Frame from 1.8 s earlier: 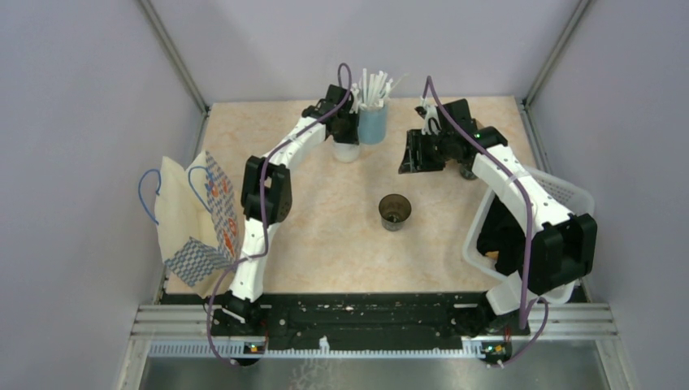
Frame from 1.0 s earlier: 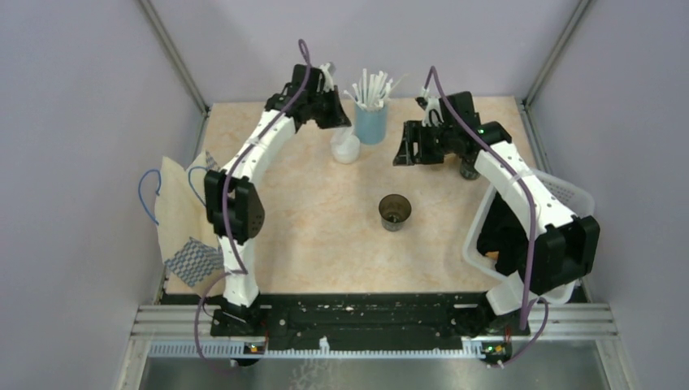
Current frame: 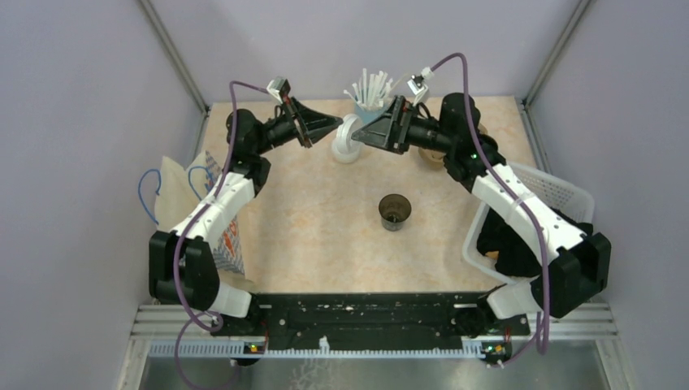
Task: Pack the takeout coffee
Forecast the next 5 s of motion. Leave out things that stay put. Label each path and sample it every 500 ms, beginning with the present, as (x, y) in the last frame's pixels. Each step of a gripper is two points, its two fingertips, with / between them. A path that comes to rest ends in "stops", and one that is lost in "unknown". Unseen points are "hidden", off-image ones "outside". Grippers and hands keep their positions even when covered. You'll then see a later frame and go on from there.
robot's right gripper: (353, 136)/(365, 142) (351, 134)/(364, 142) (346, 135)/(359, 142) (343, 135)/(358, 142) (343, 132)/(358, 138) (349, 132)/(366, 137) (342, 139)/(360, 145) (335, 134)/(355, 140) stops

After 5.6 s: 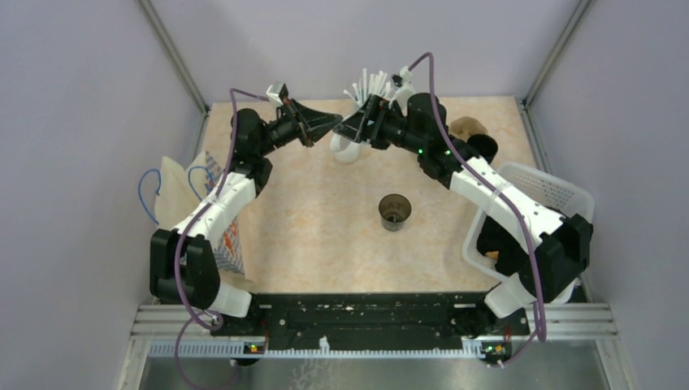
white plastic lid: (343, 137) (357, 158) (393, 189) (399, 207) (398, 205) (398, 207) (400, 205) (405, 197) (410, 191) stops
robot's left gripper: (341, 116)/(341, 116) (337, 139)/(339, 123) (343, 171)/(351, 155) (334, 181)/(346, 166) (333, 179)/(346, 165) (333, 178)/(346, 164) (333, 177)/(346, 163) (333, 179)/(347, 165) (332, 183)/(346, 170) (333, 185)/(351, 177) (350, 184)/(370, 183)
robot's right gripper: (335, 129)/(352, 134) (354, 153)/(375, 154) (382, 188)/(405, 179) (386, 210)/(409, 198) (384, 208)/(408, 195) (384, 210)/(409, 197) (382, 211)/(408, 197) (382, 192)/(411, 185) (415, 180)/(437, 183) (426, 193)/(435, 194) (425, 192)/(425, 192)

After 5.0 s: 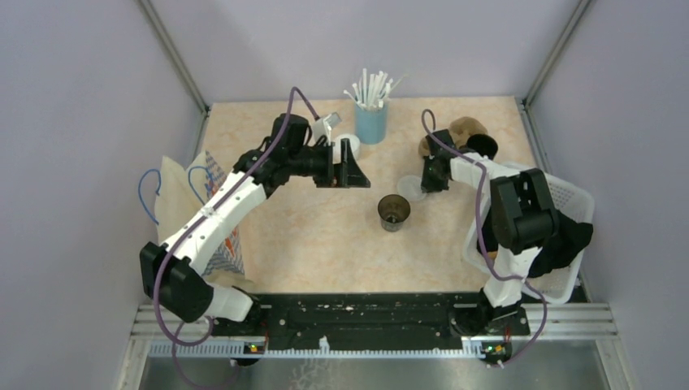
white plastic lid: (410, 189) (413, 170) (394, 180) (388, 182) (386, 184) (384, 182) (361, 146) (361, 156) (357, 154) stops
robot's left gripper: (350, 184)/(370, 183) (402, 187)/(414, 213) (399, 202)/(401, 225) (394, 192)/(397, 211) (393, 200)/(394, 207) (391, 201)/(391, 201) (357, 138)/(357, 138) (354, 142)/(354, 142) stops
robot's right gripper: (425, 192)/(425, 192) (433, 167)/(433, 167) (410, 182)/(410, 182) (403, 186)/(403, 186) (402, 187)/(402, 187) (399, 183)/(406, 183) (387, 150)/(406, 146) (364, 145)/(387, 141) (355, 148)/(381, 144) (349, 152)/(375, 147) (345, 153)/(371, 149)

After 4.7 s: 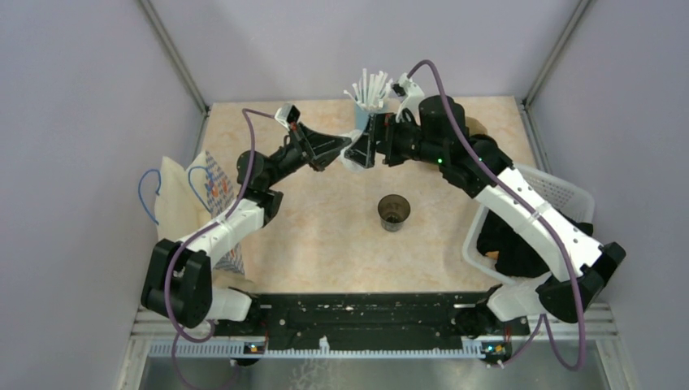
white plastic lid: (354, 150) (354, 149) (354, 149) (370, 166) (388, 190) (397, 205) stops
robot's left gripper: (350, 139)/(350, 139) (349, 139)/(349, 139) (352, 142)/(349, 138) (344, 160)/(341, 145) (330, 171)/(339, 159) (330, 172)/(341, 161) (331, 173)/(342, 162) (332, 173)/(342, 163) (332, 174)/(343, 163) (333, 174)/(343, 164) (366, 189)/(383, 185)
robot's right gripper: (346, 154)/(372, 149) (345, 153)/(370, 149) (346, 152)/(370, 148) (354, 157)/(379, 155) (382, 185)/(408, 182) (384, 205)/(409, 199) (385, 208)/(410, 202) (383, 211)/(409, 203) (383, 211)/(410, 203) (380, 207)/(409, 198) (407, 190)/(431, 193)

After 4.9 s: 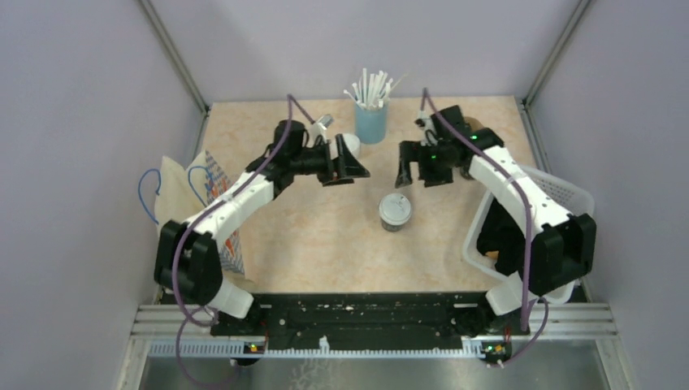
robot's left gripper: (354, 180)/(369, 174) (374, 201)/(388, 199) (377, 203)/(390, 201) (379, 205)/(389, 203) (381, 205)/(388, 203) (379, 208)/(388, 206) (373, 206)/(386, 203) (370, 213)/(378, 210) (371, 218)/(381, 214) stops
robot's right gripper: (396, 187)/(423, 186) (403, 206)/(419, 211) (403, 208)/(415, 212) (402, 208)/(412, 211) (400, 207)/(412, 211) (402, 211)/(412, 217) stops

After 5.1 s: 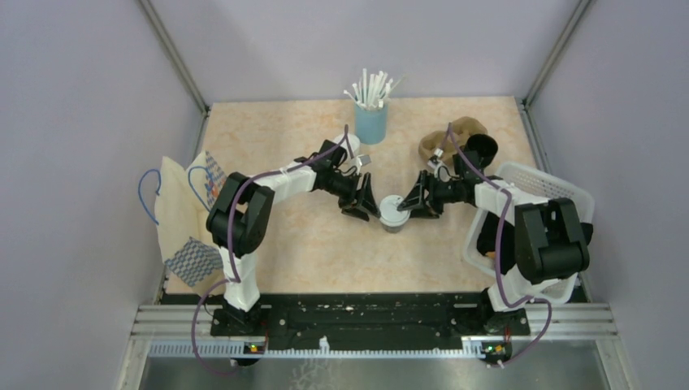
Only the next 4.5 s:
white plastic lid: (394, 210) (394, 207) (394, 207) (393, 207) (393, 207) (393, 207) (392, 208) (395, 210) (407, 212) (421, 216)
dark coffee cup: (394, 214) (394, 211) (394, 211) (393, 211) (393, 211) (393, 211) (392, 212) (394, 214) (406, 217) (420, 220)
robot's left gripper: (369, 219)/(380, 216) (368, 207)/(383, 205) (374, 206)/(384, 203) (375, 206)/(384, 203) (375, 209)/(383, 206) (375, 202)/(387, 198) (372, 203)/(386, 200) (380, 209)/(392, 205) (394, 213)/(406, 209) (410, 218)/(423, 214)
robot's right gripper: (399, 209)/(407, 215) (399, 203)/(410, 212) (415, 198)/(421, 204) (409, 208)/(414, 212) (409, 210)/(414, 214) (412, 203)/(419, 209) (405, 200)/(420, 209) (408, 196)/(423, 204) (417, 197)/(434, 204) (426, 189)/(445, 196)

